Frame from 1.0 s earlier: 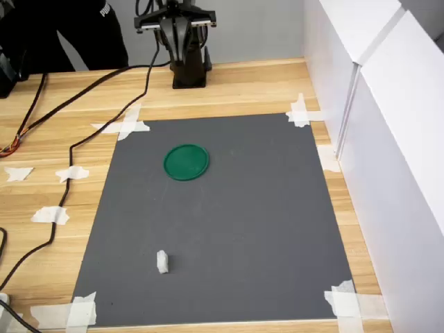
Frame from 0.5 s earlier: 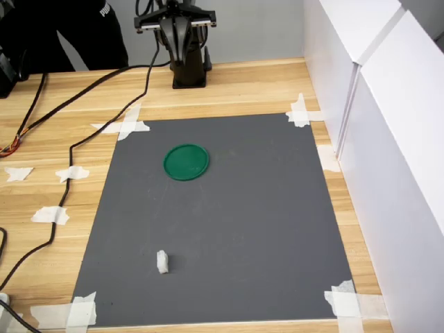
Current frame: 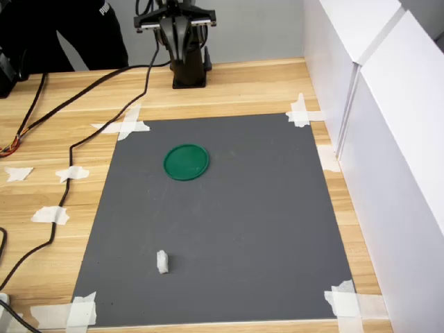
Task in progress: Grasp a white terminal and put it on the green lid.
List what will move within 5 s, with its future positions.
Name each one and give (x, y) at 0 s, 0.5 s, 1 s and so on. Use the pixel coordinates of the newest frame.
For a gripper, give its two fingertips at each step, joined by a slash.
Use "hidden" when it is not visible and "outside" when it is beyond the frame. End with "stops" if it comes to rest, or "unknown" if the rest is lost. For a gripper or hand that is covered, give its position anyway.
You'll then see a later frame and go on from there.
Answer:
gripper: (180, 65)/(180, 65) (173, 45)/(173, 45) (170, 63)/(170, 63) (173, 78)/(140, 84) (170, 101)/(110, 115) (165, 177)/(107, 197) (180, 227)/(128, 250) (179, 248)/(130, 268) (185, 252)/(139, 273) (184, 254)/(145, 272) (176, 262)/(169, 265)

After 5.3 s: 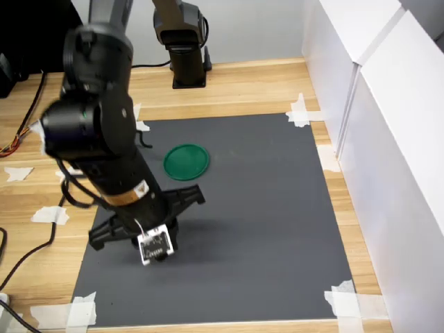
white terminal: hidden (162, 156) (174, 124) (183, 133) (190, 144) (189, 150) (188, 154) stops
gripper: (171, 245)/(165, 248) (159, 146)/(152, 149) (178, 118)/(174, 121) (180, 138)/(176, 141) (191, 146)/(187, 149) (189, 152)/(185, 155) (191, 151)/(183, 158) (193, 138)/(172, 152) (154, 82)/(153, 82) (158, 42)/(158, 42) (172, 68)/(172, 68)

